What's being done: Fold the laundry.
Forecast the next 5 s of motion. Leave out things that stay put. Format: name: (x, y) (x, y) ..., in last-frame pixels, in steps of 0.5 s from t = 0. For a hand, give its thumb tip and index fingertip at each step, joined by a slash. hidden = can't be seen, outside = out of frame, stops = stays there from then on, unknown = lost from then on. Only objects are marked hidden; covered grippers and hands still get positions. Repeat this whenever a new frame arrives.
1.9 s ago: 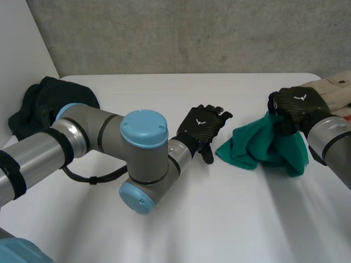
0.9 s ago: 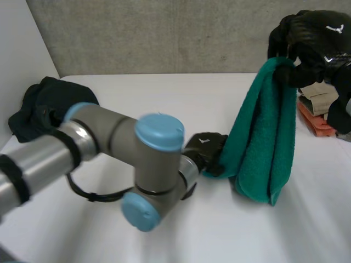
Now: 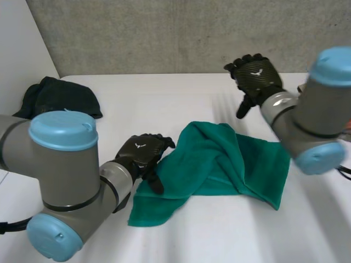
green towel: (210, 168) (210, 168) (210, 168) (208, 173) (211, 149) (201, 136) (191, 124) (189, 124) (189, 126) (191, 130) (194, 142)
left black-gloved robot hand: (160, 191)/(174, 146) (134, 215)/(146, 165) (137, 219)/(148, 172) (144, 205)/(149, 183) (89, 133)/(97, 118) (100, 144)/(107, 128) (110, 154)/(118, 137) (107, 151)/(114, 134) (102, 143)/(109, 127) (103, 138)/(110, 122) (107, 140)/(116, 123)
right black-gloved robot hand: (240, 116)/(226, 67) (249, 196)/(229, 154) (252, 193)/(236, 167) (263, 155)/(250, 135) (299, 111)/(287, 98) (282, 120)/(271, 106) (266, 129)/(255, 114) (273, 146)/(266, 125) (274, 158)/(271, 132) (266, 155)/(264, 131) (276, 148)/(271, 127)

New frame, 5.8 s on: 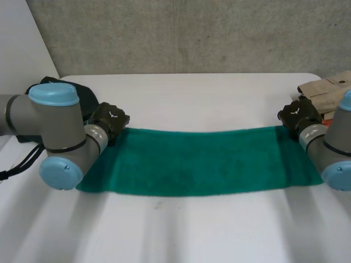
green towel: (200, 161) (200, 162) (223, 164) (242, 167) (190, 171) (187, 174) (190, 168) (194, 166) (201, 169) (209, 173) (189, 178)
left black-gloved robot hand: (114, 142)/(126, 124) (115, 152)/(132, 114) (114, 161)/(133, 114) (110, 168)/(128, 118) (103, 169)/(120, 116) (121, 162)/(140, 111) (152, 140)/(170, 107) (161, 136)/(178, 109) (137, 157)/(153, 119) (112, 178)/(128, 128) (108, 176)/(122, 122)
right black-gloved robot hand: (292, 136)/(281, 120) (307, 158)/(292, 129) outside outside (164, 179)/(148, 159) (209, 176)/(187, 129) (231, 180)/(211, 134) (249, 182)/(231, 140) (263, 179)/(247, 147) (276, 176)/(262, 153) (205, 188)/(181, 146)

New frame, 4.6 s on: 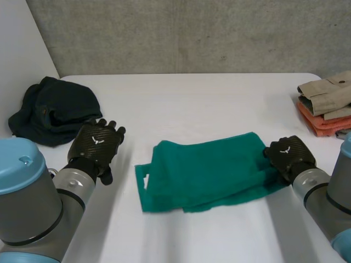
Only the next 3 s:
green towel: (210, 173) (184, 179) (178, 180) (178, 180) (178, 180) (178, 176) (177, 173)
left black-gloved robot hand: (108, 182)/(123, 130) (108, 175)/(122, 119) (123, 174)/(142, 116) (142, 176)/(167, 115) (160, 178)/(193, 115) (175, 185)/(221, 121) (184, 189)/(238, 124)
right black-gloved robot hand: (279, 176)/(265, 155) (186, 191)/(160, 144) (181, 198)/(152, 147) (198, 203)/(170, 152) (209, 206)/(183, 158) (198, 203)/(180, 164) (191, 201)/(178, 168)

